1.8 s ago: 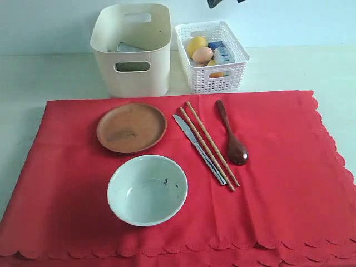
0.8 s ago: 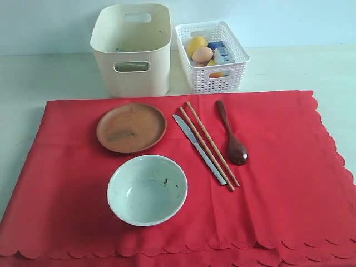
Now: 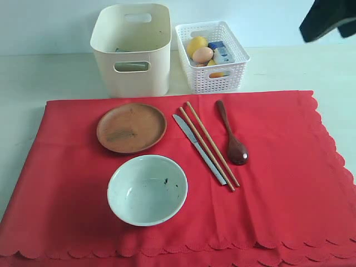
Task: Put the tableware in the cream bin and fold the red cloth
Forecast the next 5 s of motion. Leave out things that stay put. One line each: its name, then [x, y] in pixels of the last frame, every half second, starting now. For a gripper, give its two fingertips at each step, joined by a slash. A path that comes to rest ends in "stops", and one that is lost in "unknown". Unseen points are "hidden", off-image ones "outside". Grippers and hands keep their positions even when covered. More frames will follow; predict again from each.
dark wooden spoon: [232, 134] [232, 134] [232, 134] [232, 135] [232, 131] [226, 84] [200, 33] [162, 16] [140, 12] [142, 27] hidden
robot's right gripper: [299, 40]/[335, 37] [242, 95]/[270, 88] [220, 127]/[243, 119] [217, 133]/[237, 126] [226, 137]/[231, 135] [227, 82]/[233, 81] [178, 1]/[185, 0] outside outside [131, 28]/[136, 26] [119, 28]/[140, 21]

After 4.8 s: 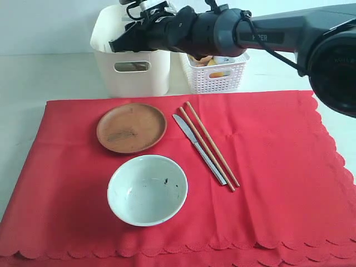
robot's right gripper: [126, 36]/[143, 30] [103, 15]/[121, 10] [107, 12]/[107, 12] [118, 2]/[118, 2] [149, 18]/[149, 18] [184, 1]/[184, 1] outside [323, 5]/[323, 4] outside outside outside

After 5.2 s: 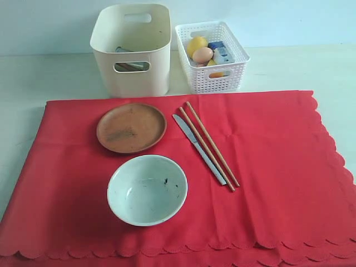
brown wooden plate: [132, 128] [132, 128] [132, 128] [132, 128] [136, 117] [141, 122] [142, 122] [151, 120] [152, 101] [147, 64] [103, 23]
robot's left gripper: outside [10, 63]/[16, 62] [73, 124]/[97, 116] [94, 133]/[115, 123] [106, 141]/[126, 130] [104, 132]/[125, 122] [112, 133]/[130, 121] [121, 128]/[125, 125] [120, 103]/[124, 100] [106, 60]/[111, 58] [46, 10]/[51, 8]

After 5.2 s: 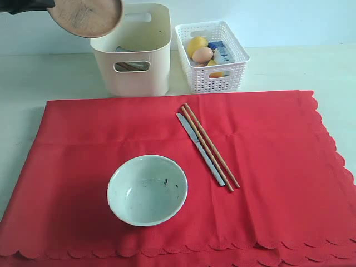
brown wooden plate: [85, 7] [128, 19] [135, 59] [133, 66] stops
white ceramic bowl: [147, 190] [147, 190] [147, 190] [147, 190] [147, 190] [147, 190] [147, 190] [147, 190] [147, 192] [140, 158] [126, 70]
metal cup: [131, 58] [131, 58] hidden [141, 45] stops
robot's left gripper: [49, 4]/[54, 1] [102, 15]/[106, 14] [101, 27]/[121, 25] [79, 16]/[104, 15] [65, 40]/[90, 37] [66, 107]/[91, 107] [93, 143]/[118, 148] [108, 175]/[132, 185] [117, 178]/[133, 186] [124, 162]/[127, 163] [91, 46]/[94, 46]

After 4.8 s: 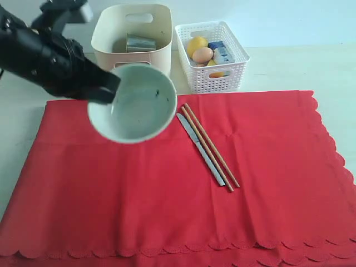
white ceramic bowl: [132, 103] [116, 20] [122, 20] [134, 42] [130, 57] [126, 63] [126, 63] [126, 63] [126, 63] [126, 63] hidden
robot's left gripper: [110, 97]/[112, 97] [83, 1]/[85, 2] [114, 17]/[116, 17] [116, 35]/[121, 35] [104, 17]/[123, 17] outside [95, 5]/[116, 2] [148, 49]/[171, 54] [200, 86]/[201, 110] [212, 109]/[203, 131] [216, 127]/[203, 146]

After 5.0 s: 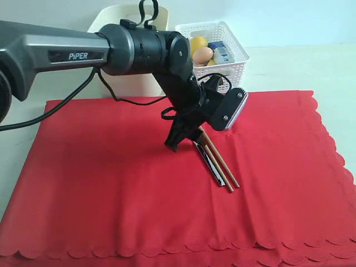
steel table knife: [200, 150] [200, 150] [204, 149] [208, 148] [208, 148] [207, 149] [202, 153] [193, 160] [187, 162] [186, 161] [184, 161]
robot's left gripper: [216, 127]/[203, 146] [215, 127]/[202, 146] [219, 129]/[204, 147] [216, 145]/[200, 161] [221, 147]/[208, 162] [212, 154]/[200, 169] [212, 149]/[201, 164] [192, 162]/[183, 176] [185, 173]/[178, 182] [199, 155]/[187, 172] [192, 166]/[189, 171]

